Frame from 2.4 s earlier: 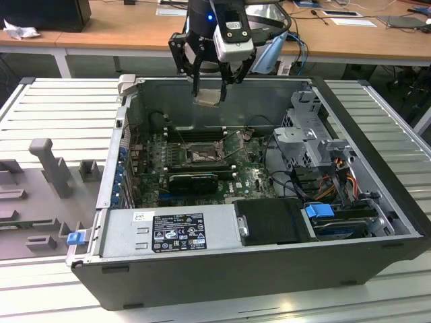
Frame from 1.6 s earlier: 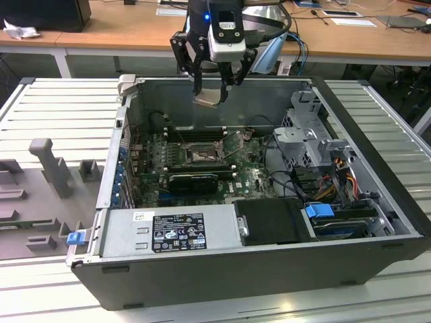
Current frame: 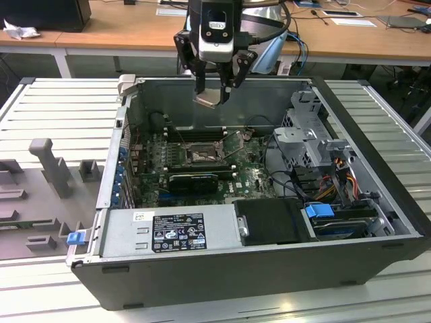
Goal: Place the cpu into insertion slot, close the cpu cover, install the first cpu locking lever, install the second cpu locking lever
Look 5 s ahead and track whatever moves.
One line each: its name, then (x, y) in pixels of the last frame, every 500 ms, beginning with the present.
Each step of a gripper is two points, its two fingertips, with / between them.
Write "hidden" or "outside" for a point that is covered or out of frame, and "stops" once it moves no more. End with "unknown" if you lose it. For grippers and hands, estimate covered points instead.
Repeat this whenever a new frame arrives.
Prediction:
gripper: (222, 110)/(201, 101) (223, 110)/(202, 101) (223, 111)/(204, 101) (223, 112)/(205, 101) (223, 113)/(207, 101) (222, 114)/(208, 101) (222, 115)/(210, 102) (222, 115)/(210, 102) stops

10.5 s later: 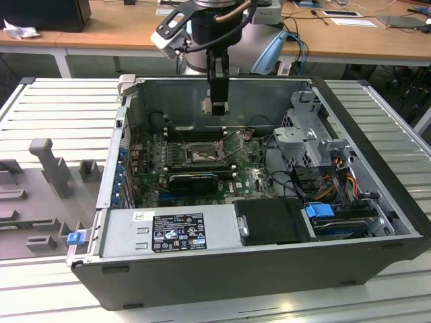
silver CPU chip: (215, 106) (215, 107) (215, 107) (215, 108) (214, 108) (214, 109) (214, 109) (214, 110) (213, 111) (213, 113) (212, 116)
gripper: (218, 123)/(217, 108) (218, 124)/(217, 108) (218, 124)/(217, 109) (218, 124)/(218, 109) (217, 124)/(218, 109) (216, 125)/(217, 110) (217, 126)/(216, 111) (217, 127)/(215, 112) (217, 128)/(215, 113) (217, 129)/(215, 114) (216, 133)/(214, 118)

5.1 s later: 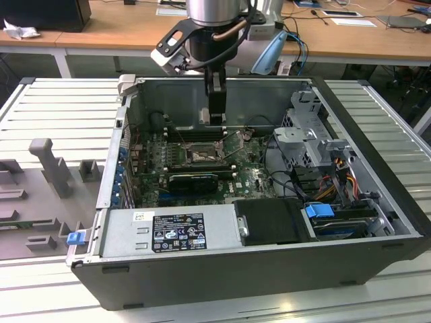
silver CPU chip: (212, 116) (212, 120) (211, 122) (209, 125) (207, 129) (209, 134) (209, 137) (208, 140) stops
gripper: (216, 133)/(214, 118) (216, 137)/(214, 121) (215, 139)/(212, 124) (212, 141)/(209, 126) (210, 146)/(208, 131) (213, 150)/(210, 135) (212, 153)/(209, 138) (212, 157)/(208, 142) (210, 159)/(207, 145) stops

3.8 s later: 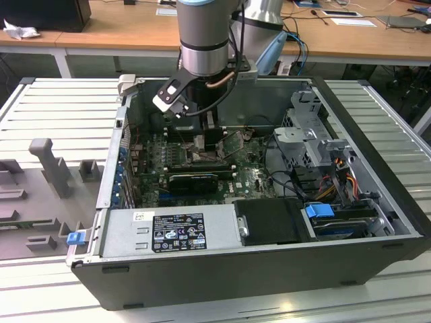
silver CPU chip: (207, 141) (207, 142) (206, 142) (206, 143) (206, 143) (206, 144) (205, 146) (205, 148) stops
gripper: (210, 159)/(207, 144) (210, 160)/(207, 145) (210, 160)/(207, 145) (210, 160)/(207, 145) (210, 160)/(207, 146) (209, 162)/(206, 147) (208, 164)/(206, 149) (208, 165)/(205, 151) stops

